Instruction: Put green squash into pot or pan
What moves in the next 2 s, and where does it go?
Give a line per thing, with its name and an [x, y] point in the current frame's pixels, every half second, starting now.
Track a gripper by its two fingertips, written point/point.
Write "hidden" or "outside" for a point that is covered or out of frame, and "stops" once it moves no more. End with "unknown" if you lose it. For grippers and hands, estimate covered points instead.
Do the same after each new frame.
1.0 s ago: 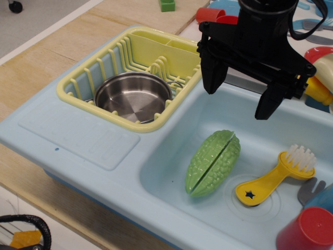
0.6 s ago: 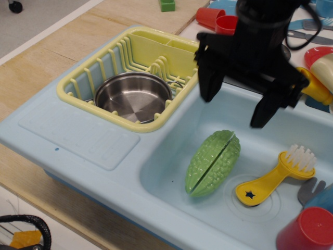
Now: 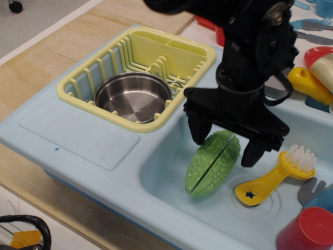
green toy squash: [213, 164] [216, 144] [220, 125] [178, 63] [135, 36]
black robot gripper: [199, 143]/[247, 166] [199, 131]/[246, 151] [199, 119]/[244, 137] [159, 60]/[203, 77] [119, 35]/[161, 51]

